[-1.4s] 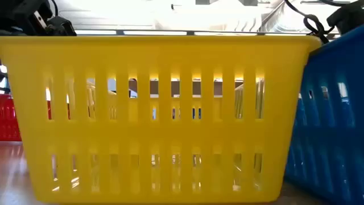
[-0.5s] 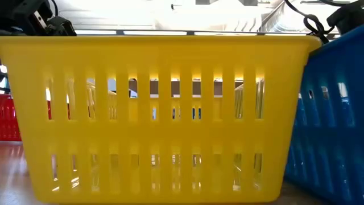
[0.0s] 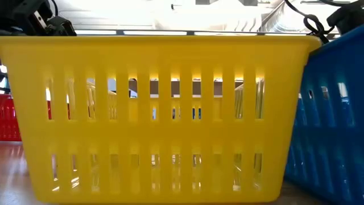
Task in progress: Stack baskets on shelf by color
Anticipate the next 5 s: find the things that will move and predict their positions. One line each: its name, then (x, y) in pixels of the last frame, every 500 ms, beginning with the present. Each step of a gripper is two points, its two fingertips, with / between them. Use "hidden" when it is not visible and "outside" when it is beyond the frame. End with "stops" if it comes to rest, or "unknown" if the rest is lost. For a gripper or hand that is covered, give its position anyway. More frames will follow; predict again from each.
robot's left gripper: (98, 60)/(95, 54) (98, 60)/(95, 54) (98, 60)/(95, 54) (98, 60)/(95, 54) (98, 60)/(95, 54) (97, 60)/(96, 53) (98, 60)/(96, 53) (100, 62)/(98, 55) (99, 62)/(98, 55) (98, 69)/(97, 62) (97, 70)/(97, 63)
robot's right gripper: (272, 84)/(273, 88) (272, 84)/(273, 88) (272, 84)/(273, 88) (272, 84)/(273, 88) (272, 84)/(273, 88) (272, 82)/(273, 88) (269, 58)/(269, 67) (285, 17)/(285, 27) (317, 25)/(315, 36) (354, 35)/(347, 48) (358, 64)/(344, 74)

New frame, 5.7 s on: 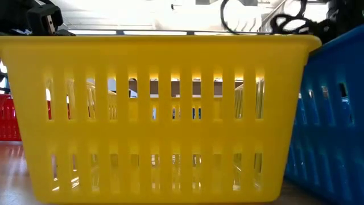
blue plastic basket: hidden hidden hidden (251, 34) (224, 28) hidden hidden (227, 72) stops
robot's left gripper: (97, 70)/(97, 63) (97, 69)/(96, 63) (97, 69)/(96, 63) (97, 69)/(96, 63) (97, 69)/(96, 63) (97, 69)/(96, 63) (97, 69)/(96, 63) (98, 70)/(97, 63) (97, 55)/(92, 41) (94, 7)/outside (76, 14)/outside
robot's right gripper: (353, 121)/(340, 120) (350, 116)/(349, 116) (309, 66)/(309, 66) (243, 20)/(243, 20) (224, 33)/(224, 33) (227, 61)/(227, 61) (230, 73)/(230, 73) (231, 73)/(230, 72) (224, 52)/(224, 53) (220, 30)/(222, 34) (218, 22)/(221, 27)

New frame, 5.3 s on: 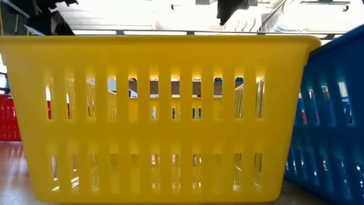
red plastic basket: (38, 117) (38, 117) (38, 117) (38, 109) (39, 91) hidden hidden hidden hidden (151, 71) (151, 71)
robot's left gripper: (47, 35)/(32, 18) (29, 78)/(11, 67) (18, 106)/outside (14, 121)/(6, 120) (28, 71)/(28, 71) outside (140, 22)/(140, 22) (147, 55)/(147, 55) (147, 68)/(147, 68) (148, 68)/(148, 68) (150, 65)/(149, 65)

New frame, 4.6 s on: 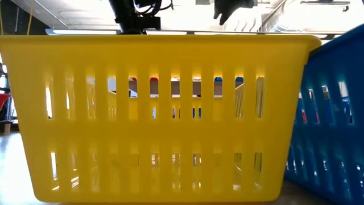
yellow plastic basket: (158, 117) (158, 117) (158, 117) (158, 117) (158, 117) (158, 117) (158, 117) (158, 117) (163, 111) (172, 87) (154, 55)
robot's left gripper: (148, 68)/(147, 68) (153, 60)/(152, 61) (154, 38)/(155, 36) outside outside outside outside stops
robot's right gripper: (215, 19)/(220, 24) (215, 19)/(220, 23) (216, 16)/(219, 21) outside outside outside outside (184, 33)/(185, 83) (210, 103)/(208, 110) (216, 80)/(215, 80) outside

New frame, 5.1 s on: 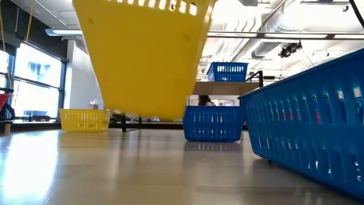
yellow plastic basket: (144, 46) (155, 34) (171, 42) (187, 50) (191, 58) (189, 67) (185, 66) (187, 67) (190, 69) stops
robot's left gripper: outside outside outside (98, 3)/outside (105, 14)/(104, 9) (108, 20)/(108, 16) stops
robot's right gripper: outside outside (191, 21)/(191, 21) (196, 39)/(196, 39) (196, 49)/(196, 49) (192, 58)/(192, 58) (189, 58)/(189, 58) (193, 60)/(193, 60) (194, 61)/(194, 61) stops

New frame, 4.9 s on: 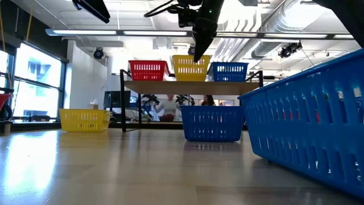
red plastic basket: (1, 104) (1, 104) (1, 104) (1, 104) (1, 104) (1, 104) (1, 104) (1, 104) (1, 104) (3, 106) (18, 75)
robot's left gripper: (109, 22)/(109, 19) (109, 22)/(109, 19) (108, 22)/(108, 17) (97, 17)/(93, 8) outside outside outside outside outside outside outside
robot's right gripper: (195, 62)/(195, 62) (193, 59)/(194, 59) (192, 56)/(193, 57) (188, 49)/(189, 51) (182, 37)/(186, 40) (178, 30)/(183, 34) (179, 32)/(183, 36) (180, 34)/(183, 38) (180, 35)/(183, 38) (183, 35)/(186, 39) (190, 39)/(192, 41)

